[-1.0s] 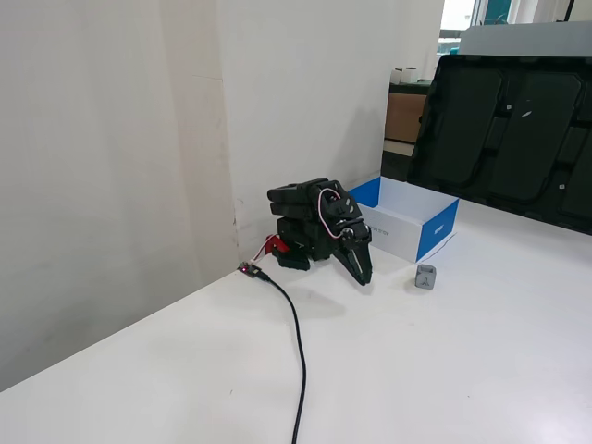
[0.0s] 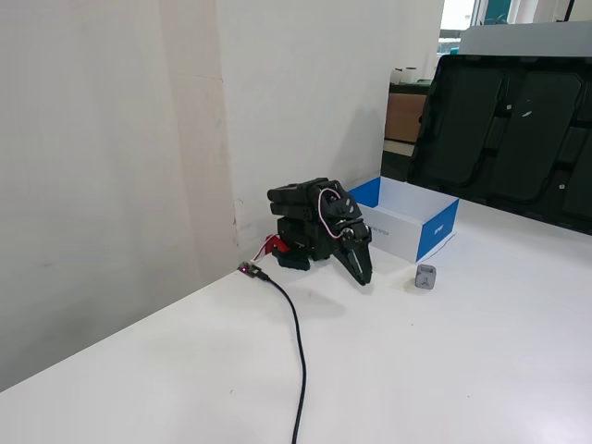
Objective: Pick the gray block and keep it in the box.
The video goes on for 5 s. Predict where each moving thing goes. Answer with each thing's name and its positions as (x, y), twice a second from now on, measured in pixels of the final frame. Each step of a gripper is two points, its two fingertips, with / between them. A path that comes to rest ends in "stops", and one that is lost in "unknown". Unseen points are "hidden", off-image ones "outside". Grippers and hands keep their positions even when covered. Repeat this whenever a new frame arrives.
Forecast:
gripper: (367, 285)/(367, 285) (367, 285)/(367, 285) (371, 283)/(371, 283) (383, 271)/(383, 271) (396, 252)/(396, 252) (402, 250)/(405, 249) (408, 254)/(424, 252) (408, 267)/(431, 268) (412, 273)/(437, 274) (412, 277)/(435, 279) (412, 279)/(427, 280)

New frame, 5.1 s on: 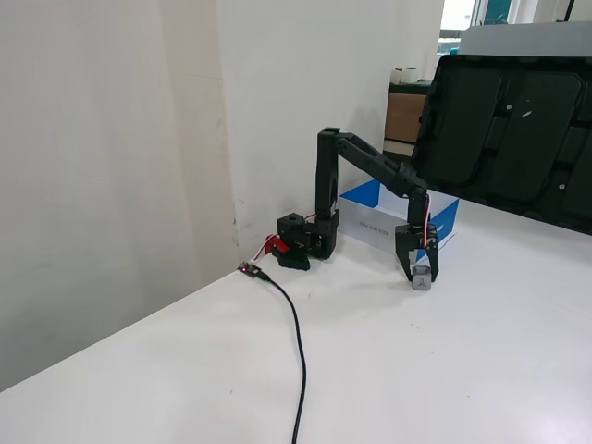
gray block: (421, 277) (443, 239) (438, 191) (414, 191) (403, 225) hidden (403, 225) stops
gripper: (412, 279)/(426, 281) (433, 244)/(447, 242) (428, 194)/(439, 187) (406, 194)/(416, 187) (401, 201)/(410, 196) (422, 216)/(422, 216) (406, 258)/(406, 258) (390, 274)/(390, 274) (386, 277)/(386, 277) (380, 278)/(380, 278) (380, 278)/(380, 278)

